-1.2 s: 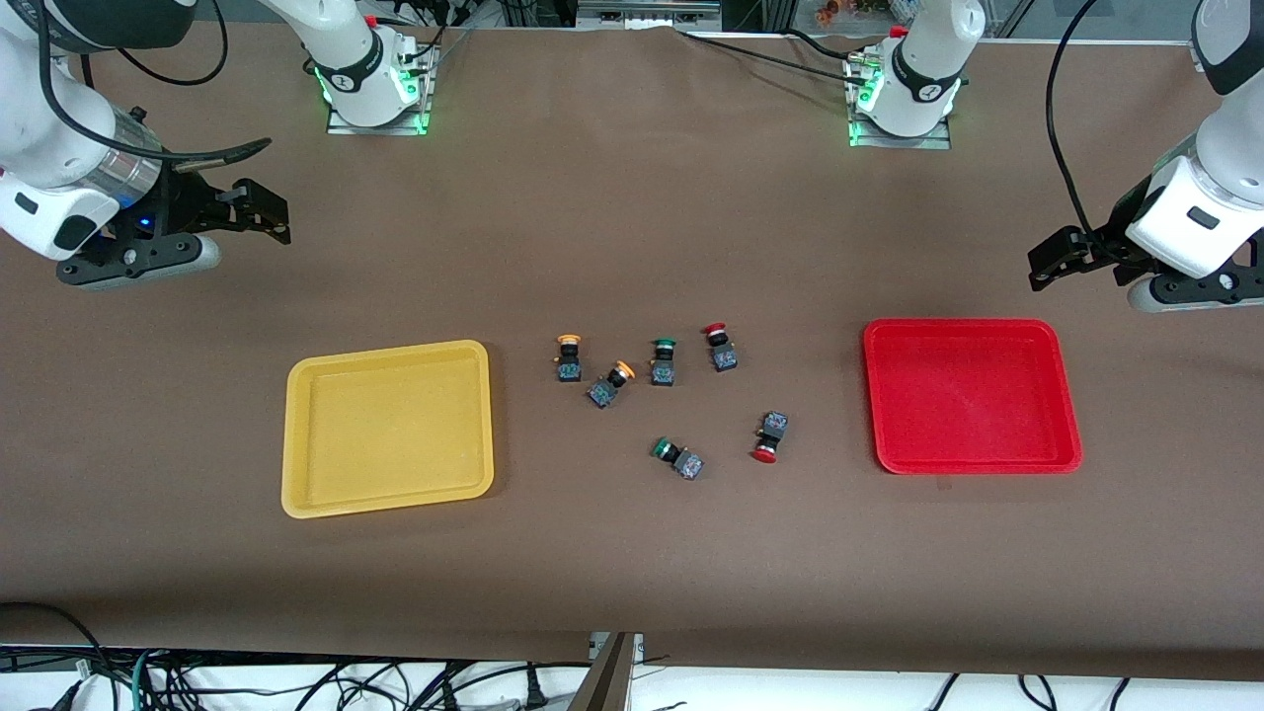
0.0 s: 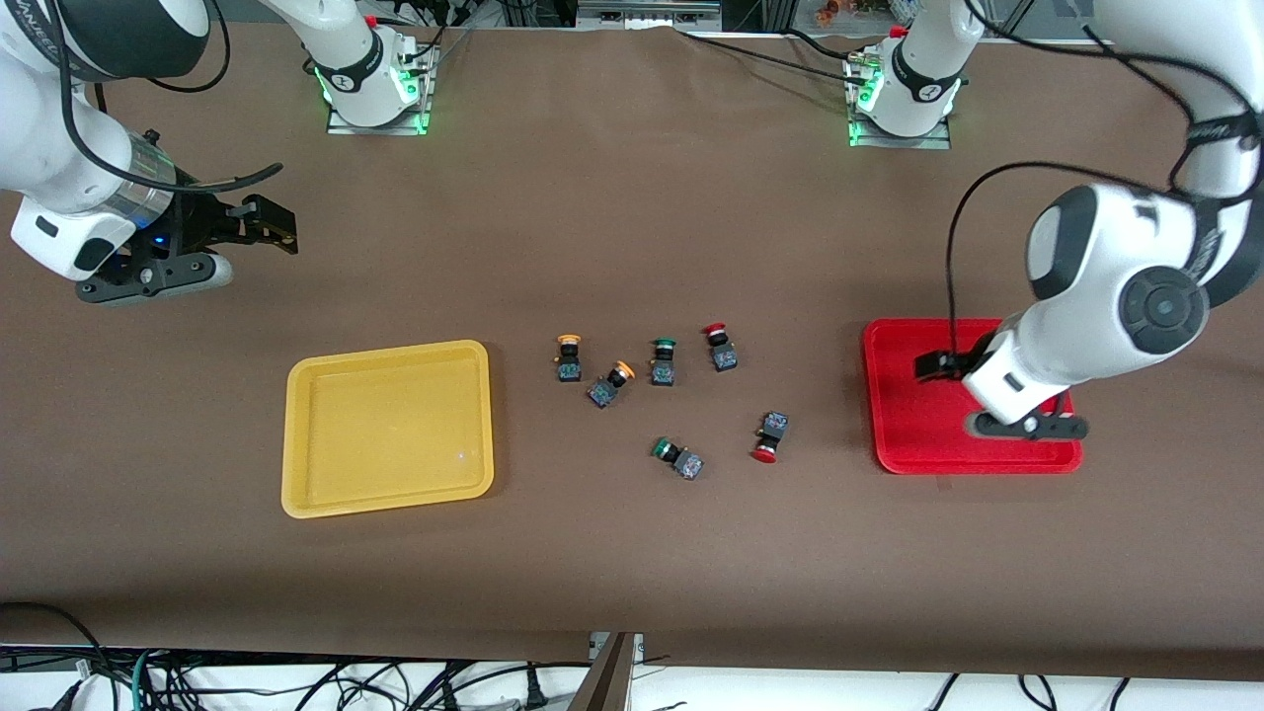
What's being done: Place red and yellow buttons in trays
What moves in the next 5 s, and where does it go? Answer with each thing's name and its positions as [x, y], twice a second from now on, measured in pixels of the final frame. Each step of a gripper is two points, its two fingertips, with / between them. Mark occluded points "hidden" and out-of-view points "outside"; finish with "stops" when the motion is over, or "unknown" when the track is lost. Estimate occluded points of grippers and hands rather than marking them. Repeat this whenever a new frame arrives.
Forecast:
red push button: [770, 436] hidden hidden hidden hidden hidden hidden hidden [922, 389] stops
yellow push button: [569, 357] [569, 357] [569, 357] [569, 357] [569, 357] [569, 357] [558, 361] [488, 386] [423, 418] [412, 423] [411, 424]
robot's left gripper: [923, 373]/[986, 376] [797, 436]/[850, 451] [750, 429]/[800, 450] [757, 431]/[790, 444] [784, 429]/[807, 438] [908, 394]/[934, 401] [907, 385]/[937, 392] [853, 373]/[909, 387] [701, 356]/[754, 354] [698, 352]/[743, 349] [718, 347]/[739, 346]
robot's right gripper: [221, 264]/[292, 249] [225, 265]/[296, 250] [264, 280]/[332, 263] [450, 336]/[509, 333] [542, 359]/[593, 357] [554, 360]/[593, 357] [560, 362]/[582, 361] [456, 396]/[480, 389] [396, 429]/[426, 420] [435, 402]/[488, 404] [554, 367]/[599, 389]

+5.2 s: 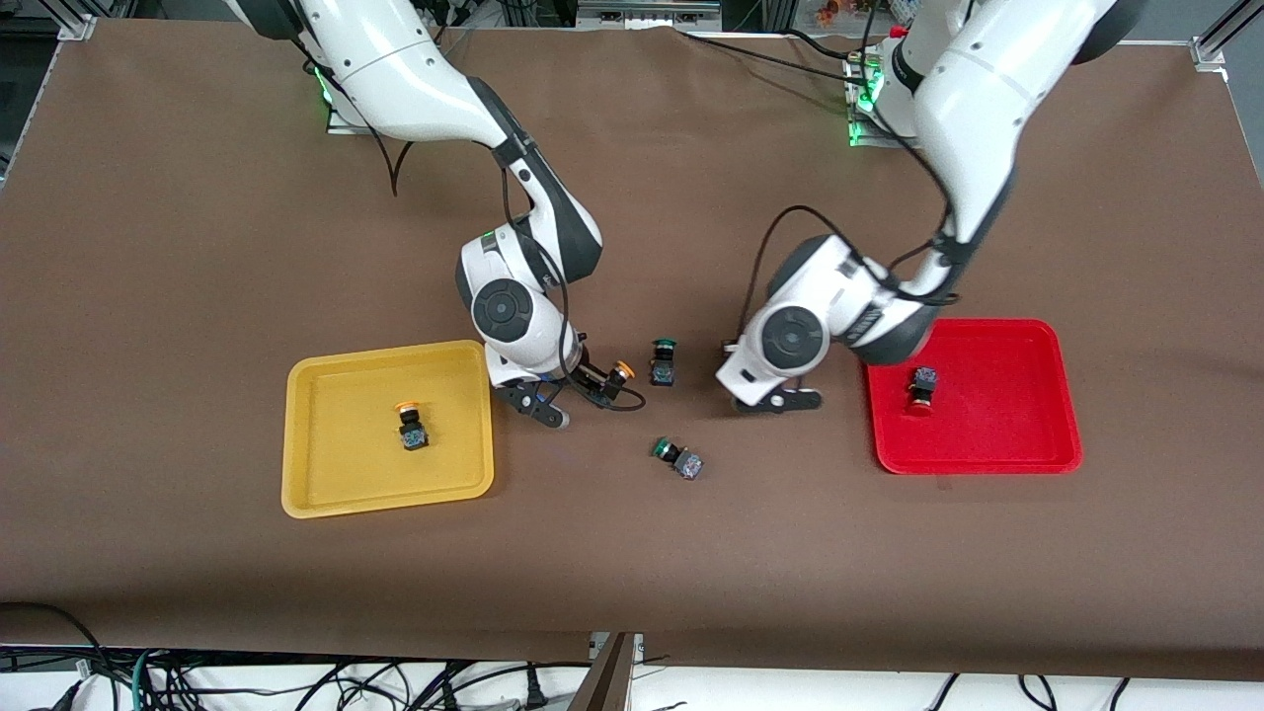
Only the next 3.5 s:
red push button: hidden [942, 373] [991, 397] stops
yellow push button: [610, 385] [610, 385] [583, 375] [504, 397] [462, 408] stops
robot's left gripper: [750, 349]/[773, 348] [914, 369]/[938, 374] [979, 390]/[1002, 398] [989, 396]/[1032, 412] [1078, 346]/[1167, 363] [1065, 325]/[1149, 336] [1050, 306]/[1136, 312] [1044, 286]/[1128, 291]
robot's right gripper: [566, 367]/[609, 390] [586, 368]/[625, 391] [573, 373]/[593, 379] [450, 407]/[473, 406] [440, 405]/[481, 404] [426, 391]/[482, 387] [324, 300]/[395, 291] [257, 258]/[330, 244]

